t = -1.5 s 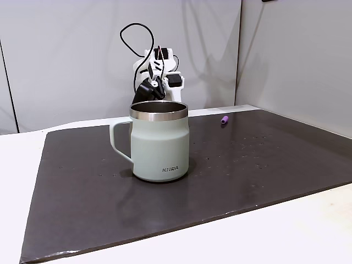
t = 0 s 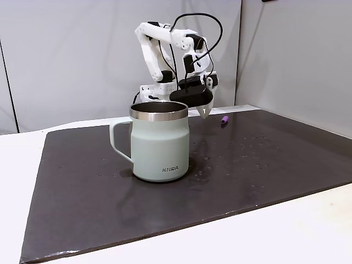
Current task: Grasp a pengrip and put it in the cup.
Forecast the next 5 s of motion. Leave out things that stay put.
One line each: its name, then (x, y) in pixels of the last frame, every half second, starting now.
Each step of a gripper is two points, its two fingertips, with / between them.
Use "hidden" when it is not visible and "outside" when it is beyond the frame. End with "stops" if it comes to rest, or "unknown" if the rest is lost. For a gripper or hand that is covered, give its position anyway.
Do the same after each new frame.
purple pen grip: (224, 119) (224, 119) (224, 119) (224, 119) (224, 113) (223, 107) (215, 78) (197, 60) (183, 58) hidden hidden
white robot gripper: (203, 118)/(205, 118) (213, 123)/(222, 123) (212, 124)/(234, 125) (218, 123)/(239, 123) (220, 116)/(234, 116) (221, 107)/(229, 107) (214, 78)/(221, 78) (199, 60)/(206, 61) (184, 61)/(190, 62) (175, 70)/(179, 73) (166, 78)/(168, 85)

